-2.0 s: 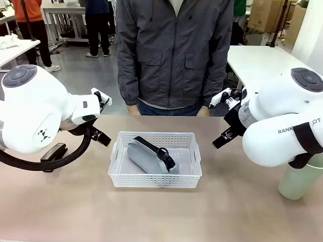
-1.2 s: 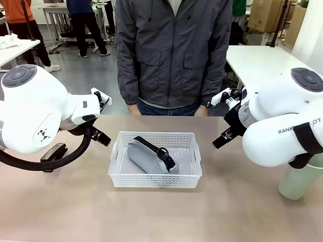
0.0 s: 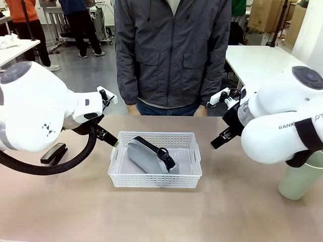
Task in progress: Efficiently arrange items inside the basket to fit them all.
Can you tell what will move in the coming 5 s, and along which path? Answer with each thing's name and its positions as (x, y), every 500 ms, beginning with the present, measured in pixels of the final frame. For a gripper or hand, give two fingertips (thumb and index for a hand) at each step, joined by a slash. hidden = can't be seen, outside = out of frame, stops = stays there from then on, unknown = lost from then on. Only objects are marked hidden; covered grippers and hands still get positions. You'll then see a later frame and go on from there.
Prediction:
gray zippered pouch: (152, 157) (152, 157) (152, 157) (153, 157) (164, 156) (178, 154) (181, 154) stops
hand on the left: (141, 118)/(138, 125) (148, 114)/(144, 119) (149, 99)/(149, 108) (143, 128)/(139, 139) (156, 132)/(150, 144) (174, 127)/(169, 139) (175, 125)/(174, 139) (144, 114)/(140, 117) (121, 116)/(118, 120) (117, 117)/(113, 123) (116, 117)/(113, 123)
hand on the right: (193, 118)/(196, 124) (181, 114)/(187, 118) (177, 93)/(173, 100) (153, 131)/(163, 137) (159, 143)/(172, 149) (175, 145)/(186, 150) (177, 141)/(188, 151) (187, 116)/(192, 119) (194, 114)/(198, 118) (195, 116)/(198, 121) (195, 116)/(198, 121)
robot's left gripper: (114, 145)/(98, 134) (95, 115)/(89, 102) (4, 90)/(12, 85) outside outside outside stops
robot's right gripper: (229, 134)/(212, 146) (245, 121)/(235, 133) outside outside outside outside outside outside outside outside (302, 111)/(284, 112)

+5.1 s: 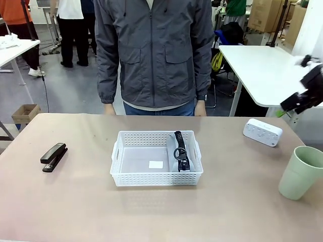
white power strip: (262, 132) (262, 132) (262, 132) (262, 132) (262, 132) (262, 132) (262, 132) (263, 132) (263, 131) (264, 131) (267, 125)
hand on the left: (116, 117)/(113, 123) (129, 117)/(126, 123) (142, 116)/(139, 123) (130, 117)/(127, 123) (126, 117)/(123, 123) (129, 116)/(126, 123) (133, 117)/(129, 123) stops
hand on the right: (195, 116)/(198, 122) (203, 117)/(206, 123) (210, 117)/(214, 124) (200, 118)/(204, 124) (195, 118)/(198, 124) (195, 118)/(198, 124) (197, 118)/(200, 124) stops
robot's right gripper: (296, 113)/(278, 115) (283, 122)/(263, 123) (282, 122)/(263, 123) (279, 112)/(268, 123) (267, 111)/(263, 124) (265, 115)/(262, 128) (262, 125)/(259, 137) (262, 127)/(259, 139) (260, 134)/(259, 137) (261, 133)/(259, 139) (262, 130)/(260, 136)

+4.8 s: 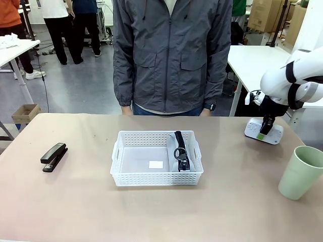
white power strip: (264, 131) (272, 116) (273, 90) (260, 92) (247, 94) (211, 104) (150, 124) (141, 138) (144, 148) (145, 150) (148, 154)
robot's right gripper: (261, 133)/(259, 138) (270, 117)/(265, 122) (267, 95)/(259, 94) (261, 104)/(254, 101) (248, 100)/(243, 98) (212, 108)/(203, 107) (152, 127)/(141, 128) (141, 139)/(131, 142) (145, 150)/(135, 154) (147, 151)/(137, 155) (152, 157)/(143, 163)

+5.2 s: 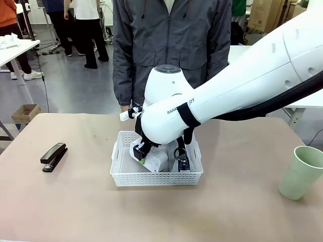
white power strip: (149, 155) (147, 156) (147, 156) (147, 156) (148, 156) (154, 157) (160, 157) (165, 158) stops
hand on the left: (133, 117)/(130, 124) (133, 117)/(130, 124) (133, 117)/(130, 124) (134, 117)/(131, 123) (138, 116)/(135, 121) (141, 125)/(142, 135) (145, 131)/(149, 146) (145, 126)/(149, 136) (131, 107)/(127, 110) (121, 116)/(118, 123) (120, 117)/(117, 124)
hand on the right: (197, 118)/(201, 125) (197, 118)/(201, 125) (197, 118)/(201, 125) (195, 117)/(199, 123) (182, 113)/(185, 119) (162, 121)/(167, 137) (146, 128)/(152, 150) (152, 120)/(156, 140) (167, 96)/(163, 103) (182, 117)/(185, 123) (183, 117)/(187, 124)
robot's right gripper: (150, 156)/(141, 162) (152, 153)/(138, 164) (153, 154)/(137, 165) (164, 138)/(147, 150) (218, 125)/(199, 122) (280, 126)/(277, 106) (291, 139)/(299, 122) (292, 131)/(299, 112) stops

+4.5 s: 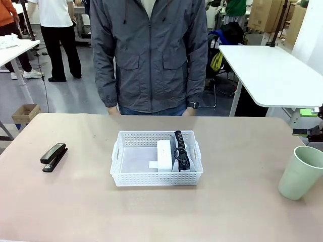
hand on the left: (121, 116)/(118, 123) (120, 117)/(117, 124) (120, 118)/(117, 125) (125, 118)/(121, 124) (133, 118)/(130, 124) (138, 117)/(134, 123) stops
hand on the right: (182, 117)/(185, 123) (183, 117)/(187, 124) (185, 118)/(188, 124) (188, 118)/(192, 124) (197, 119)/(200, 125) (200, 119)/(203, 126) (199, 119)/(202, 125) (198, 119)/(201, 125) (196, 119)/(200, 125) stops
robot's left gripper: outside outside outside (15, 118)/outside (46, 134)/(21, 130) (46, 134)/(22, 130) (55, 133)/(30, 131) (67, 145)/(44, 143) (66, 154)/(43, 152) (66, 154)/(42, 153) (64, 155)/(40, 154)

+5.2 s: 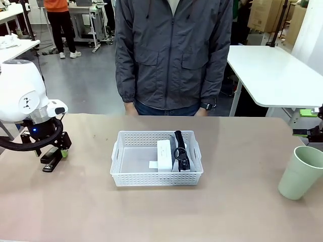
black stapler: (54, 157) (53, 157) (53, 158) (49, 155) (35, 139) (29, 128) (35, 120) (77, 118) (131, 143) (140, 153) (138, 159)
hand on the right: (194, 118)/(197, 124) (195, 118)/(198, 124) (196, 118)/(199, 124) (197, 118)/(201, 124) (199, 118)/(202, 124) stops
robot's left gripper: (62, 157)/(43, 156) (56, 158)/(51, 158) (59, 159)/(50, 158) (60, 156)/(51, 156) (44, 139)/(36, 137) (38, 121)/(31, 119) (41, 122)/(35, 120) (93, 118)/(86, 114) (147, 153)/(142, 146) (146, 155)/(142, 149) (143, 167)/(138, 161)

